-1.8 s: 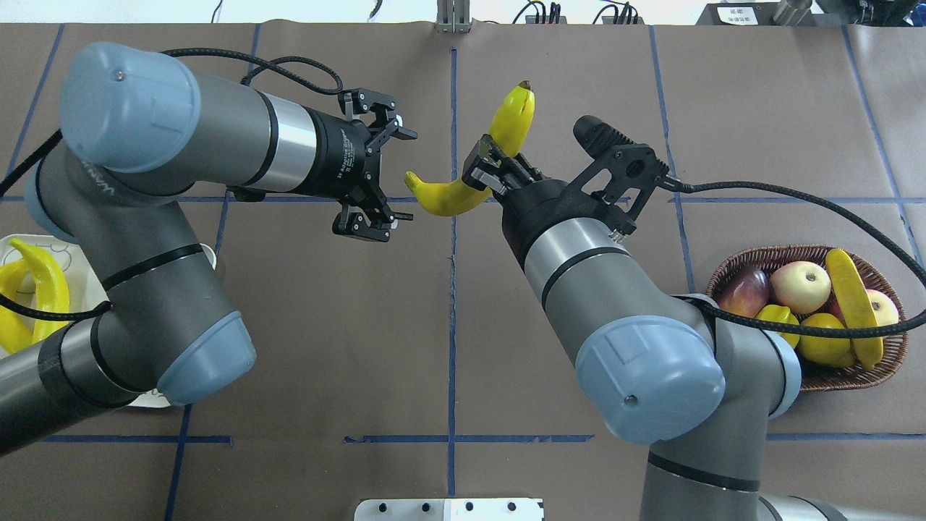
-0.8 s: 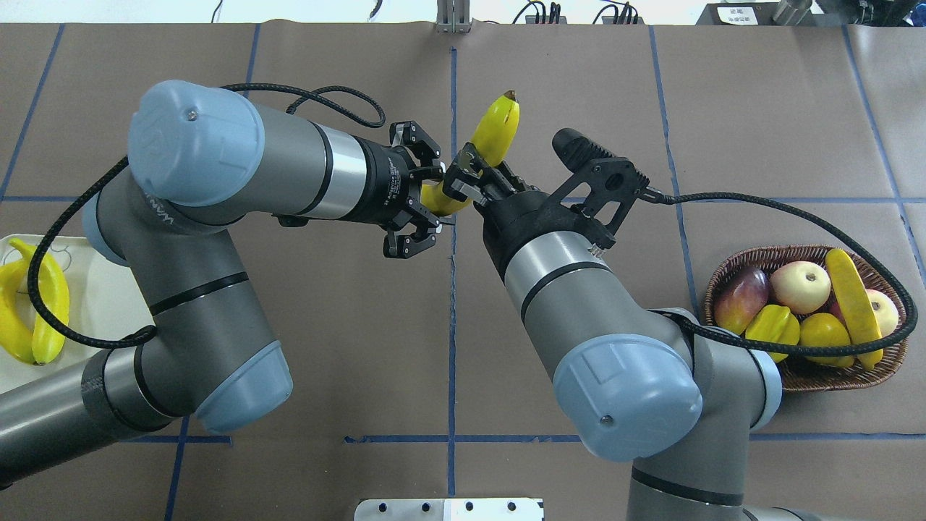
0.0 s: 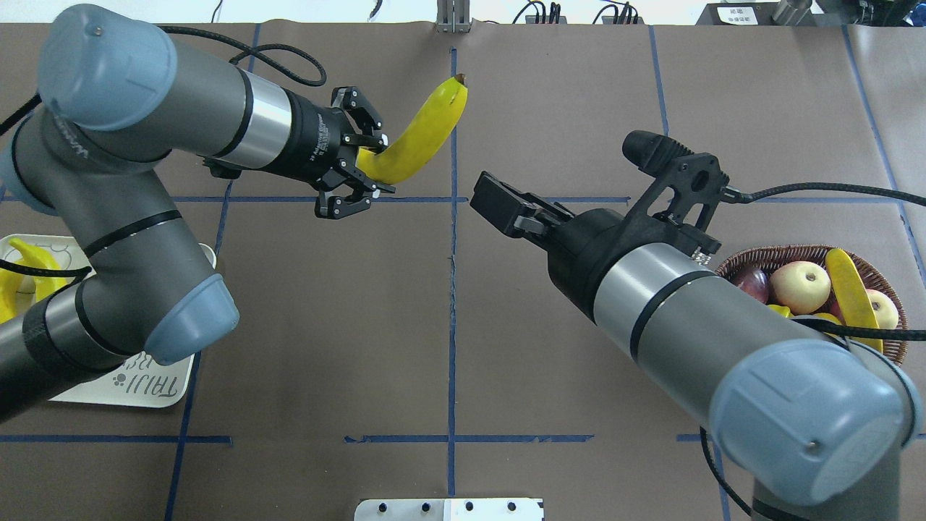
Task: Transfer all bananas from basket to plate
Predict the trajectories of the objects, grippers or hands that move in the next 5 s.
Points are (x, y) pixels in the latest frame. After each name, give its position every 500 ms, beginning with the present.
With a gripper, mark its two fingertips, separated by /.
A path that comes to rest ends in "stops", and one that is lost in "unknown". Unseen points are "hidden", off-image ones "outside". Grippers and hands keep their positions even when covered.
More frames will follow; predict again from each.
bright yellow banana: (414, 143) (303, 191) (192, 239) (103, 282) (109, 300) stops
robot's left gripper: (386, 188)/(391, 158) (266, 190)/(280, 165) (142, 237)/(162, 221) (72, 279)/(98, 271) (61, 291)/(102, 283) (41, 287)/(111, 278) (48, 279)/(119, 271) (51, 277)/(123, 269) stops
robot's right gripper: (484, 184)/(551, 210) (571, 223)/(643, 241) (662, 243)/(739, 252) (701, 253)/(774, 258) (739, 255)/(811, 255) (795, 226)/(863, 221) (807, 223)/(867, 217) (823, 254)/(880, 250) (820, 259)/(876, 258) (813, 261)/(868, 259) (818, 264)/(858, 264)

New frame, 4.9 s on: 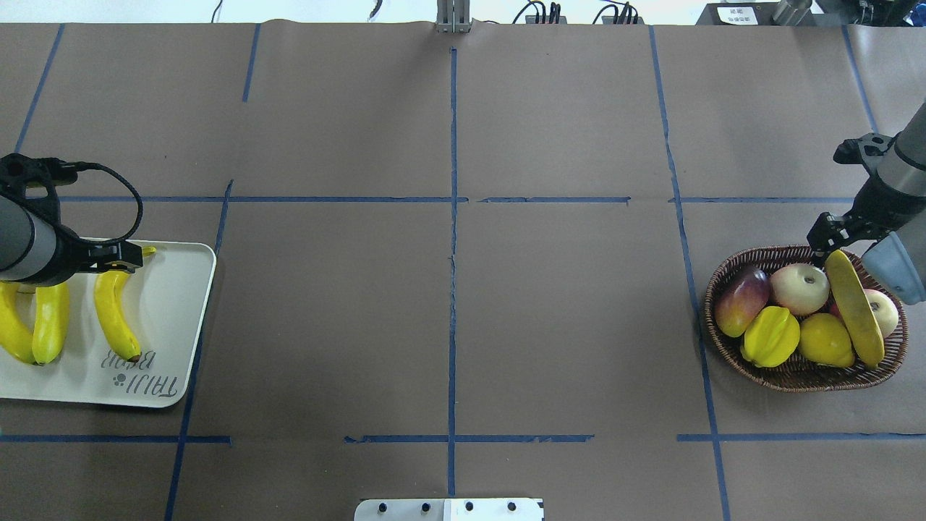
darker yellow banana: (855, 307) (854, 304) (860, 278) (842, 232) (740, 143) (639, 88) (553, 93) (468, 101) (442, 124) (433, 127) (427, 135)
robot's left gripper: (56, 274)/(128, 266) (57, 274)/(128, 266) (57, 274)/(128, 265) (70, 271)/(140, 263) (143, 270)/(208, 250) (237, 254)/(289, 207) (306, 233)/(331, 166) (336, 212)/(337, 140) (357, 202)/(347, 132) (384, 225)/(374, 156) (405, 226)/(394, 157)
robot's right gripper: (815, 263)/(864, 263) (820, 262)/(845, 261) (829, 233)/(855, 233) (815, 183)/(844, 184) (726, 70)/(758, 79) (623, 9)/(653, 21) (535, 15)/(568, 28) (474, 49)/(509, 63) (448, 73)/(483, 85) (441, 74)/(476, 86) (434, 84)/(470, 96)

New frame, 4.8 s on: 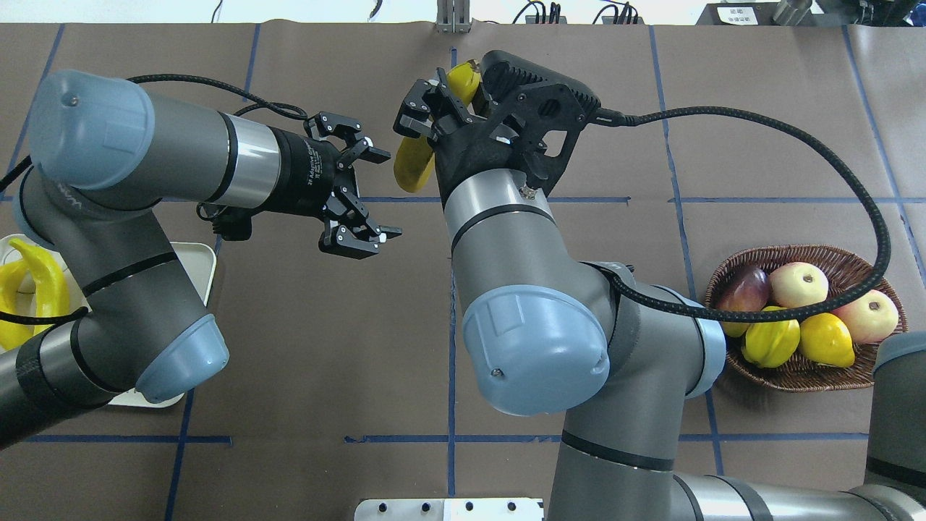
darker yellow banana: (430, 129) (423, 141) (420, 147) (417, 147) (406, 145) (394, 143) (343, 170) (272, 212) (201, 253) (111, 285) (63, 303)
robot's left gripper: (396, 230)/(386, 161) (413, 221)/(401, 152) (417, 220)/(405, 154) (421, 206)/(415, 173) (420, 205)/(414, 172) (404, 196)/(401, 162) (328, 198)/(336, 167) (251, 225)/(269, 201) (135, 266)/(159, 251) (43, 272)/(73, 264) (45, 277)/(78, 270)
robot's right gripper: (438, 77)/(474, 89) (431, 92)/(467, 103) (426, 98)/(462, 109) (424, 100)/(461, 111) (406, 107)/(473, 127) (432, 132)/(517, 151) (487, 157)/(570, 164) (575, 143)/(652, 146) (648, 143)/(720, 144) (691, 141)/(759, 143) (699, 143)/(767, 145)

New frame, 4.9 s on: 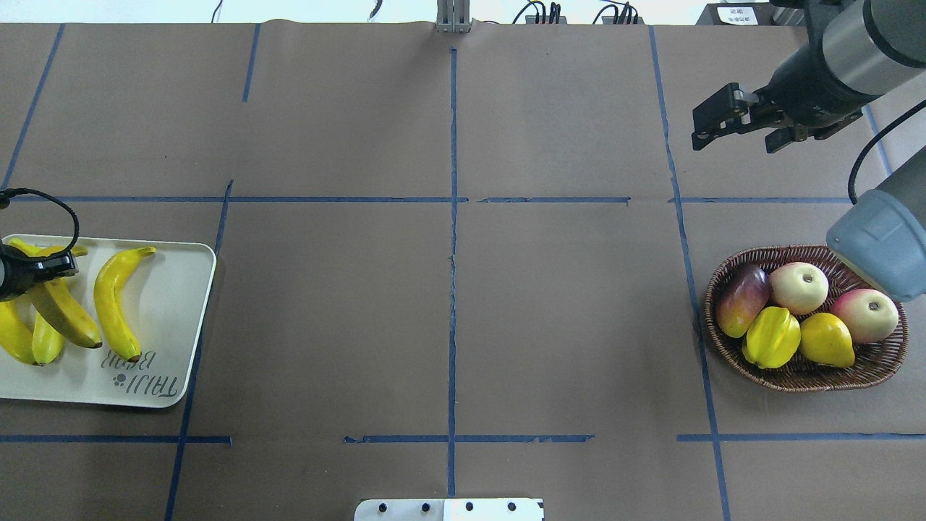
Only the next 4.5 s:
darker yellow banana: (61, 301) (74, 310) (84, 316) stops
robot's left gripper: (42, 277)/(73, 270) (35, 282)/(98, 268) outside/(43, 245) outside outside outside outside outside outside outside
robot's right gripper: (698, 143)/(765, 146) (715, 144)/(782, 146) (818, 182)/(881, 175) (918, 205)/outside outside outside outside outside stops

